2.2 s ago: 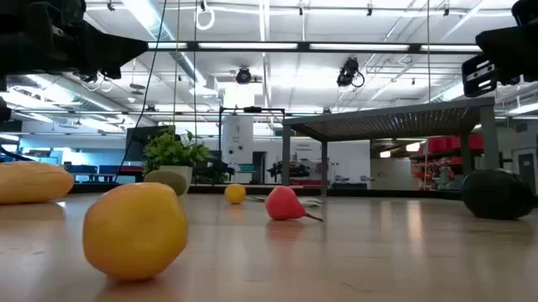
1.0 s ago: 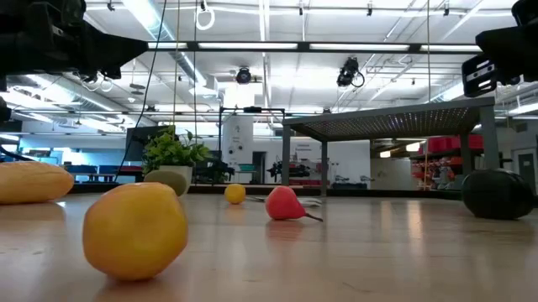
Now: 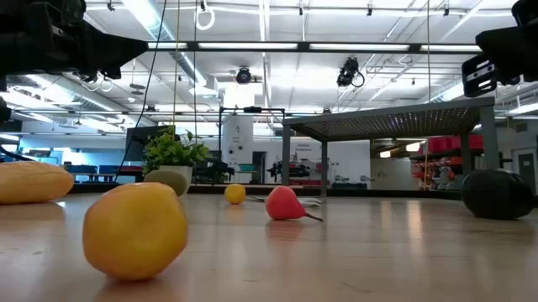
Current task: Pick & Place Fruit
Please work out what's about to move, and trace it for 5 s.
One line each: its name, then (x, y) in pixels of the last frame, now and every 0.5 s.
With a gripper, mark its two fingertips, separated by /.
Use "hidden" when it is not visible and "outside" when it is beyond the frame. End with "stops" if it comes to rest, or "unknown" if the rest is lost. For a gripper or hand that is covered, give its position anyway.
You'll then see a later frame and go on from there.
robot's left gripper: (148, 48)/(147, 47) (148, 48)/(147, 47) (148, 48)/(147, 47) (148, 48)/(147, 47) (148, 48)/(147, 47) (148, 47)/(147, 46) (143, 9)/(142, 8) outside outside outside outside
robot's right gripper: (480, 39)/(480, 39) (480, 39)/(480, 39) (480, 39)/(480, 39) (478, 40)/(478, 40) (468, 31)/(468, 31) outside outside outside outside outside outside

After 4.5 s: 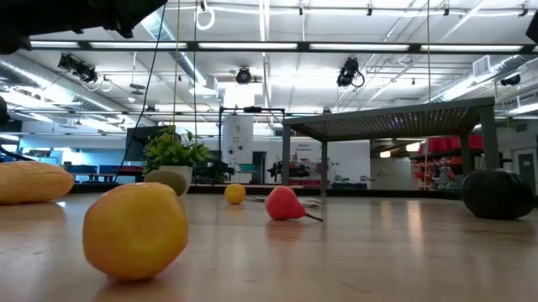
teal colander with dark rim: hidden hidden hidden hidden hidden hidden hidden (473, 15) (379, 23) (375, 62) (377, 85)
robot's right gripper: outside outside outside outside outside outside outside (442, 2)/(441, 6) (396, 27)/(397, 30) (401, 60)/(402, 62) (399, 83)/(400, 85)

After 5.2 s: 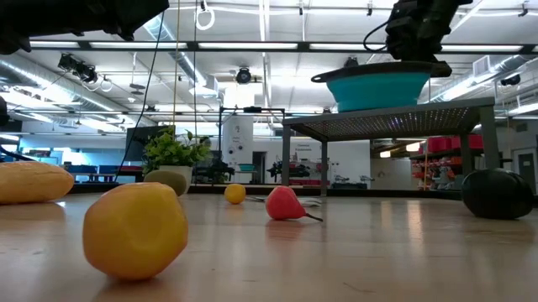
teal colander with dark rim: (379, 88) (382, 89) (385, 87) (386, 88) (386, 88) (386, 88) (387, 88) (394, 83) (406, 75) stops
robot's right gripper: (401, 85)/(403, 87) (404, 87)/(407, 89) (404, 87)/(410, 92) (396, 56)/(399, 63) (395, 45)/(391, 52) (400, 62)/(396, 69) (402, 74)/(399, 79) (407, 67)/(406, 69) (428, 52)/(426, 54) (428, 51)/(426, 52) (428, 58)/(426, 58)

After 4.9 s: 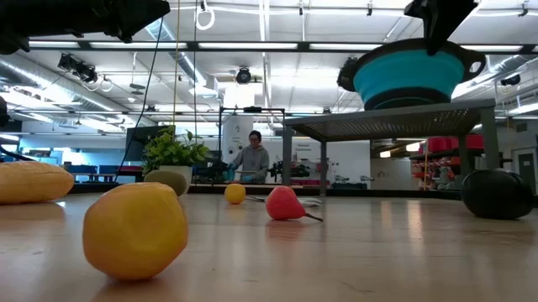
teal colander with dark rim: (410, 76) (402, 72) (405, 71) (415, 77) (419, 81) stops
robot's left gripper: (170, 8)/(170, 5) (170, 8)/(170, 5) (171, 8)/(170, 5) (171, 8)/(170, 6) (171, 8)/(170, 6) (171, 8)/(170, 6) (171, 8)/(170, 6) (170, 5)/(170, 4) (170, 7)/(170, 5) (174, 15)/(174, 13) (188, 39)/(187, 36)
robot's right gripper: (430, 57)/(429, 57) (423, 52)/(421, 52) (422, 47)/(420, 47) (435, 58)/(434, 58) (441, 63)/(439, 63) (442, 57)/(436, 59) (415, 13)/(413, 20) outside/(391, 8) outside outside (363, 8)/(356, 23)

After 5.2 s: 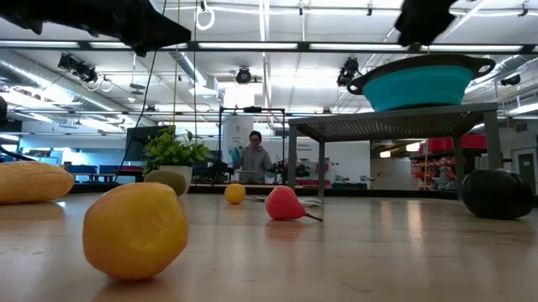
dark avocado: (498, 195) (498, 195) (498, 195) (498, 194) (498, 194) (499, 193) (435, 70) (390, 18) hidden hidden hidden
robot's right gripper: (420, 21)/(405, 44) (485, 91)/(456, 104) (493, 146)/(457, 144) (510, 183)/(467, 172) (511, 197)/(471, 183) (508, 192)/(474, 181) (432, 50)/(415, 66) (388, 16)/(388, 16) (377, 46)/(384, 41) (394, 47)/(397, 49) (416, 65)/(417, 67)

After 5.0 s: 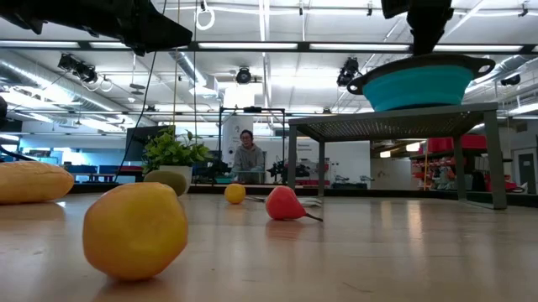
robot's left gripper: (192, 40)/(193, 35) (192, 39)/(193, 34) (192, 40)/(193, 35) (191, 41)/(193, 35) (192, 34)/(194, 29) (193, 22)/(194, 16) (195, 18)/(194, 6) (214, 20)/(212, 4) (225, 28)/(224, 11) stops
robot's right gripper: (416, 65)/(417, 67) (409, 62)/(413, 65) (384, 7)/(388, 23) outside/(417, 10) outside/(488, 46) outside outside outside outside outside outside

